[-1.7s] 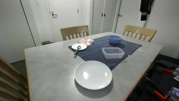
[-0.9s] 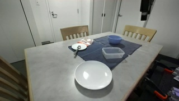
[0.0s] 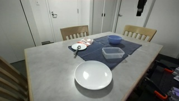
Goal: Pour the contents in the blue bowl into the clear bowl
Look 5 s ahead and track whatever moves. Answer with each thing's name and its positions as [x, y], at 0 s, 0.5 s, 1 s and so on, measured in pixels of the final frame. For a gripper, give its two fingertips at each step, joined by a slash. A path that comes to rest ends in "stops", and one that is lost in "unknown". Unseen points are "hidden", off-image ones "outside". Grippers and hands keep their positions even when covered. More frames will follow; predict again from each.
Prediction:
gripper: [140, 12]/[138, 16] [135, 14]/[133, 16] [129, 18]/[125, 19] [128, 19]/[123, 20] [133, 20]/[126, 21] [135, 25]/[129, 26] [131, 28]/[125, 29] [130, 31]/[124, 31] [126, 34]/[120, 34] [125, 37]/[119, 37] [124, 40]/[120, 40]

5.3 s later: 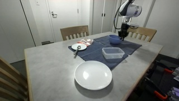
blue bowl: [115, 40] [116, 39] [116, 38] [117, 35] [117, 33] [117, 34] [117, 34] [116, 36] [116, 40] [116, 42] [118, 41]
gripper: [123, 41]/[121, 41] [121, 40]/[120, 40] [120, 39]/[120, 39] [121, 35]/[120, 35] [124, 32]/[124, 33] [125, 31]/[125, 31] [124, 31]/[123, 31] [126, 31]/[126, 31] [125, 34]/[124, 35] [124, 37]/[124, 38] [126, 35]/[125, 36]

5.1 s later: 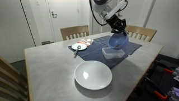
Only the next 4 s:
blue bowl: [118, 41] [121, 43] [122, 42] [123, 41] [122, 41] [121, 40] [120, 38] [120, 35] [120, 35]
gripper: [126, 35]/[126, 35] [127, 35]/[127, 36] [127, 34]/[127, 35] [127, 32]/[127, 33] [126, 32]/[125, 32] [123, 31]/[123, 32] [121, 28]/[121, 29] [120, 26]/[120, 27] [120, 24]/[120, 25]

